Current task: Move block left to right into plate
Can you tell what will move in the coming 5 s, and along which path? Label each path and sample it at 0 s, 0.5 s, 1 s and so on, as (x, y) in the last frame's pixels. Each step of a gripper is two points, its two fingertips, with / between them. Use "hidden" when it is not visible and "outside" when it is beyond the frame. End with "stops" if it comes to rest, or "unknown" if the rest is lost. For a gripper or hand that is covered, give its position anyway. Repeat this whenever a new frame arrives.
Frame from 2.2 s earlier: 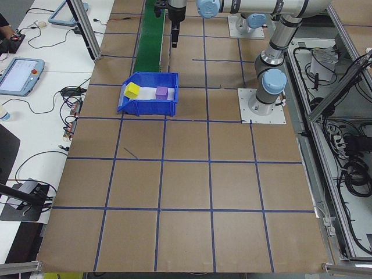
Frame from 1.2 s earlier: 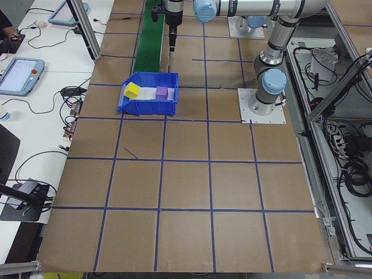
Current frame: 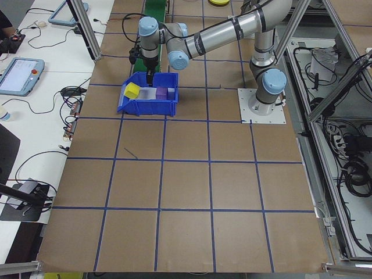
purple block: (162, 94) (162, 94) (162, 93) (162, 93) (158, 80) (152, 63) (146, 49) (145, 53) (146, 54) (147, 54) (148, 53)
robot's left gripper: (150, 84)/(153, 72) (156, 90)/(158, 79) (160, 95)/(164, 83) (160, 98)/(164, 87) (159, 95)/(161, 89) (147, 73)/(150, 68) (145, 47)/(147, 41) (142, 51)/(145, 43) (145, 62)/(149, 50) (143, 62)/(147, 50) (135, 77)/(139, 64)

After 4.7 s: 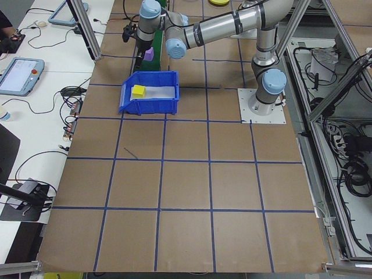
purple block: (148, 54) (149, 51) (148, 46) (149, 42) (149, 40) (150, 37) (151, 35) hidden hidden hidden hidden
yellow block: (138, 92) (138, 92) (138, 92) (138, 92) (138, 92) (136, 80) (134, 61) (139, 58) (143, 54) (144, 49) (145, 44)
robot's left gripper: (139, 65)/(143, 53) (133, 84)/(137, 71) (129, 94)/(133, 81) (134, 98)/(136, 85) (137, 97)/(139, 90) (133, 88)/(135, 82) (133, 62)/(136, 56) (139, 58)/(145, 47) (139, 58)/(145, 46) (139, 50)/(146, 38) (157, 49)/(161, 37)
robot's right gripper: outside outside (161, 8)/(161, 4) (157, 11)/(156, 8) (155, 10)/(155, 8) (154, 11)/(155, 9) (154, 10)/(155, 9) (154, 11)/(155, 9) (153, 11)/(155, 9) (151, 13)/(154, 11) (149, 15)/(153, 13)

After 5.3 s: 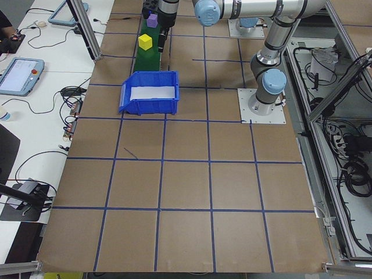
yellow block: (145, 42) (146, 39) (146, 37) (147, 34) (147, 30) (148, 27) (148, 24) (149, 22) (149, 19) (149, 16) (150, 13)
robot's left gripper: (160, 51)/(164, 39) (161, 52)/(165, 40) (162, 52)/(166, 40) (163, 54)/(166, 41) (163, 54)/(167, 42) (164, 53)/(167, 41) (164, 53)/(168, 41) (169, 51)/(170, 39) (173, 48)/(172, 36) stops
robot's right gripper: (149, 16)/(153, 14) (149, 17)/(153, 16) (151, 18)/(154, 15) (153, 15)/(154, 12) (155, 3)/(156, 1) outside outside outside outside outside (158, 1)/outside

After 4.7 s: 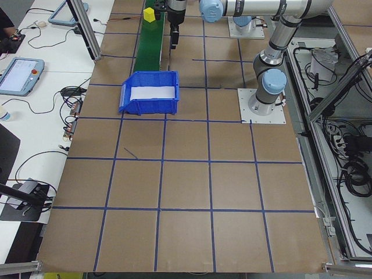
robot's right gripper: outside (154, 4)/(159, 1) (148, 7)/(155, 5) (148, 11)/(151, 10) (154, 5)/(155, 3) outside outside outside outside outside outside

